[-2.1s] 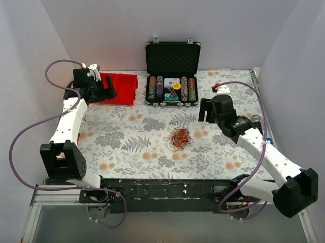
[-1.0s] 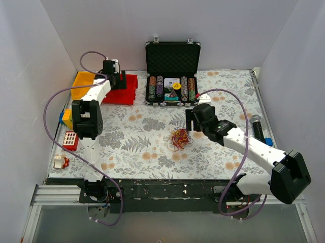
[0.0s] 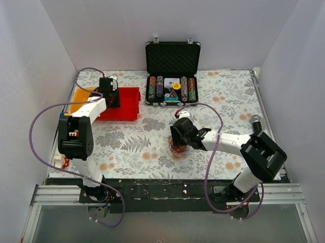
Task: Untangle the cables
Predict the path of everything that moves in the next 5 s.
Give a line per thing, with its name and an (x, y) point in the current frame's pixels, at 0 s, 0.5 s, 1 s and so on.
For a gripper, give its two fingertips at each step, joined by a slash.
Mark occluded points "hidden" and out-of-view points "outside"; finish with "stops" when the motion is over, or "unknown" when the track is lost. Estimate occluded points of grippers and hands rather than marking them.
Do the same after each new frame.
red and yellow compartment tray: (105, 104) (123, 114) (137, 122) (146, 123) (146, 124) (152, 124) stops
tangled multicoloured wire bundle: (178, 146) (182, 153) (186, 157) (187, 158) (187, 157) (187, 157) (184, 160) (176, 165) (169, 168) stops
thin dark purple wire: (178, 146) (182, 153) (186, 157) (187, 158) (187, 157) (187, 157) (184, 160) (175, 164) (168, 167) stops
thin orange-yellow wire: (178, 146) (182, 153) (185, 157) (186, 158) (186, 157) (186, 157) (183, 160) (175, 165) (168, 168) stops
robot's left gripper: (114, 105)/(118, 105) (130, 118)/(134, 118) (147, 128)/(152, 129) (153, 124)/(169, 127) (120, 103)/(137, 103) (112, 115)/(129, 117) (125, 113)/(140, 119) (142, 127)/(154, 137) (150, 151)/(159, 162) (156, 156)/(162, 163) (160, 158)/(162, 161)
robot's right gripper: (174, 140)/(185, 138) (182, 149)/(191, 148) (182, 152)/(193, 151) (178, 145)/(191, 142) (175, 132)/(185, 130) (185, 129)/(197, 127) (185, 146)/(197, 145) (165, 160)/(173, 157) (174, 162)/(180, 159) (177, 164)/(181, 163) (180, 166)/(184, 165)

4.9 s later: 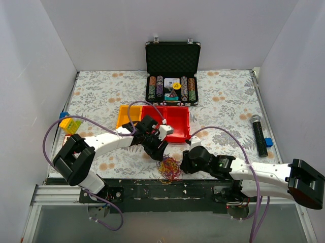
tangled multicoloured wire bundle: (169, 169) (169, 169) (167, 165) (159, 162) (159, 162) (163, 174) (156, 165) (154, 156) (152, 150) (154, 151) (152, 158)
thin dark purple wire: (168, 167) (167, 165) (164, 160) (157, 158) (157, 157) (160, 152) (155, 126) (157, 115) (159, 107) (160, 105) (155, 99)
thin orange-yellow wire: (168, 169) (168, 169) (166, 165) (157, 162) (157, 162) (160, 174) (157, 165) (155, 158) (154, 153) (156, 155) (154, 160)
robot's left gripper: (158, 155)/(162, 160) (161, 158)/(162, 159) (161, 152)/(161, 153) (160, 148)/(161, 149) (160, 149)/(161, 149) (167, 131)/(168, 132) (155, 80)/(156, 82) (145, 78)/(146, 80) (154, 87)/(155, 88) (155, 86)/(156, 88) (148, 77)/(149, 79)
robot's right gripper: (180, 167)/(184, 165) (182, 164)/(185, 163) (173, 152)/(186, 146) (160, 153)/(171, 143) (156, 145)/(166, 139) (159, 160)/(166, 155) (166, 166)/(175, 161) (167, 157)/(179, 150) (153, 151)/(166, 138) (143, 138)/(155, 128) (143, 141)/(149, 136)

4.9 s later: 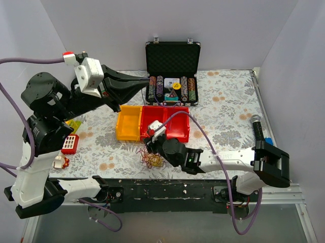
tangled multicoloured wire bundle: (152, 157) (154, 162) (156, 167) (158, 170) stops
thin dark purple wire: (156, 100) (150, 95) (145, 89) (139, 86) (134, 90) (131, 94) (130, 98) (129, 104) (131, 102) (132, 122) (133, 125)
thin orange-yellow wire: (154, 159) (156, 164) (159, 168) stops
robot's left gripper: (149, 79)/(150, 81) (131, 44)/(132, 46) (121, 39)/(123, 40) (132, 67)/(133, 67) (121, 68)/(122, 69) (111, 68)/(113, 68) (114, 78)/(115, 78) (112, 71)/(113, 72) (117, 79)/(119, 80) (124, 106)/(125, 106) (129, 112)/(129, 113)
robot's right gripper: (142, 138)/(149, 132) (151, 165)/(158, 157) (157, 167)/(162, 163) (166, 163)/(167, 163) (170, 164)/(171, 163) (171, 164)/(172, 163) (173, 163)/(175, 162) (174, 163)/(175, 162) (175, 164)/(176, 163) stops

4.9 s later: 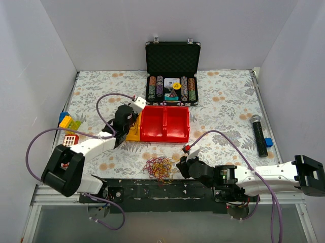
tangled multicoloured wire bundle: (159, 169) (160, 169) (160, 169) (160, 169) (160, 169) (160, 169) (160, 170) (165, 165) (169, 162) (171, 162) (172, 170)
thin orange-yellow wire: (161, 169) (161, 169) (162, 169) (162, 169) (163, 168) (163, 168) (163, 168) (167, 162) (169, 158) (171, 156) (174, 149)
robot's left gripper: (128, 111)/(129, 112) (131, 114)/(134, 116) (124, 103)/(140, 112) (138, 107)/(149, 122) (158, 143)/(160, 162) (167, 146)/(166, 165) (171, 155)/(169, 164) (171, 151)/(171, 152) (172, 144)/(172, 146) (172, 146)/(172, 147) (178, 131)/(178, 132)
robot's right gripper: (177, 164)/(178, 163) (178, 164)/(180, 162) (178, 163)/(180, 162) (177, 162)/(179, 161) (169, 157)/(171, 155) (172, 154)/(173, 154) (180, 155)/(181, 154) (181, 158)/(188, 154) (170, 156)/(181, 148) (164, 150)/(176, 141) (162, 152)/(173, 145)

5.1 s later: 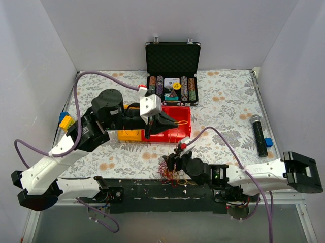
tangled multicoloured wire bundle: (172, 173) (173, 175) (175, 177) stops
thin orange-yellow wire: (174, 147) (170, 127) (166, 108) (164, 109) (163, 116) (150, 99) (153, 115) (153, 126) (154, 125) (154, 123) (154, 127)
robot's left gripper: (179, 124)/(179, 126) (179, 87)/(180, 89) (157, 59)/(159, 61) (165, 81)/(167, 83) (158, 85)/(159, 86) (146, 73)/(147, 74) (148, 87)/(149, 88) (157, 102)/(158, 103) (160, 108)/(160, 108) (163, 93)/(164, 94) (157, 116)/(158, 117)
robot's right gripper: (163, 156)/(173, 149) (168, 165)/(178, 160) (171, 167)/(180, 162) (172, 166)/(178, 162) (175, 166)/(180, 163) (175, 166)/(180, 163) (177, 166)/(182, 164) stops

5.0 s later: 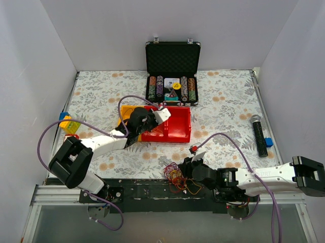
robot's left gripper: (157, 117)/(158, 118) (156, 113)/(161, 120) (154, 108)/(163, 125) (170, 143)/(171, 164) (173, 144)/(175, 164) (176, 156)/(177, 163) (179, 152)/(180, 165) (175, 151)/(178, 165) (171, 149)/(171, 165) (178, 156)/(176, 162) (176, 163)/(176, 164)
robot's right gripper: (179, 165)/(183, 163) (179, 164)/(184, 162) (180, 162)/(184, 160) (179, 159)/(181, 158) (172, 155)/(173, 154) (170, 153)/(172, 151) (170, 150)/(173, 148) (179, 147)/(185, 144) (188, 153)/(195, 151) (191, 153)/(197, 151) (192, 154)/(197, 152)

